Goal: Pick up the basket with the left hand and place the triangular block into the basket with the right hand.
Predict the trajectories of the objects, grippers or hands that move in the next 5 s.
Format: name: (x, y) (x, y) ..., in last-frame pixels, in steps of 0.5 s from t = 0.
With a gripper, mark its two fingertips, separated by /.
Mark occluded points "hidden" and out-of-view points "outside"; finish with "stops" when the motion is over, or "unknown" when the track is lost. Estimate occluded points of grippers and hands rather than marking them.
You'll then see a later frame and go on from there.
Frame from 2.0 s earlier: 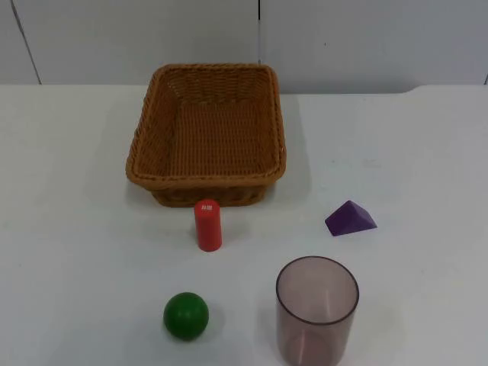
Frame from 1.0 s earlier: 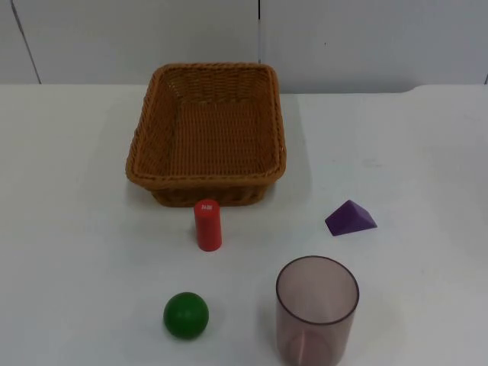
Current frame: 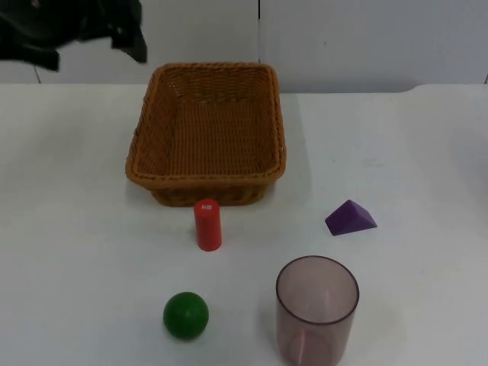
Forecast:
brown wicker basket: (209, 135) (209, 135) (209, 135) (209, 135) (197, 126) (162, 85) (127, 57) (92, 29) (76, 20) stops
robot's left gripper: (60, 57)/(131, 46) (123, 93)/(180, 80) (142, 142)/(195, 130) (166, 152)/(173, 150) (157, 133)/(165, 132) (91, 72)/(101, 70) outside/(6, 23) (8, 22)/(16, 15) stops
robot's right gripper: outside outside outside outside outside outside outside outside (401, 172)/(421, 139) (353, 213)/(363, 178) (353, 224)/(361, 189)

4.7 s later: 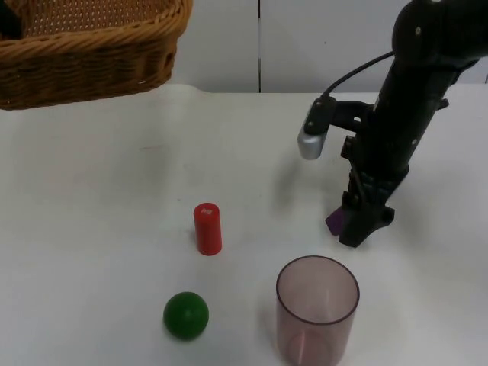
brown wicker basket: (74, 22) (73, 23) (73, 24) (105, 52) (222, 117) (229, 117) (228, 114) (228, 114) (228, 108) (228, 100) (254, 92)
purple triangular block: (350, 219) (352, 214) (353, 209) (364, 60) hidden (269, 70) (275, 83) (279, 93) (276, 90) (273, 83) (287, 77)
robot's left gripper: (10, 24)/(18, 16) (9, 24)/(17, 17) (9, 23)/(17, 16) (47, 61)/(56, 54) (160, 115)/(169, 110) (170, 118)/(179, 113) (170, 116)/(179, 111) (170, 114)/(180, 109) (170, 115)/(180, 111) (170, 113)/(180, 109) (181, 94)/(190, 89)
robot's right gripper: (353, 222)/(361, 187) (352, 225)/(360, 192) (353, 215)/(359, 202) (360, 56)/(375, 46) outside (263, 17)/(284, 10) (269, 64)/(289, 55) (250, 72)/(306, 46) outside outside outside

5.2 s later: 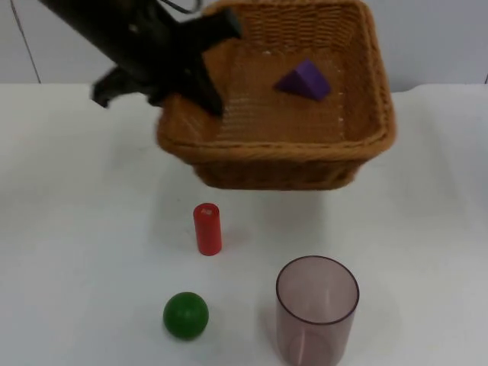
brown wicker basket: (279, 96) (319, 119) (310, 156) (312, 162) (307, 165) stops
purple triangular block: (305, 81) (327, 105) (314, 143) (318, 150) (316, 153) stops
robot's left gripper: (213, 108)/(222, 103) (262, 139)/(269, 135) (253, 177)/(260, 173) (257, 182)/(264, 178) (236, 168)/(276, 151) (188, 114)/(253, 101) outside outside stops

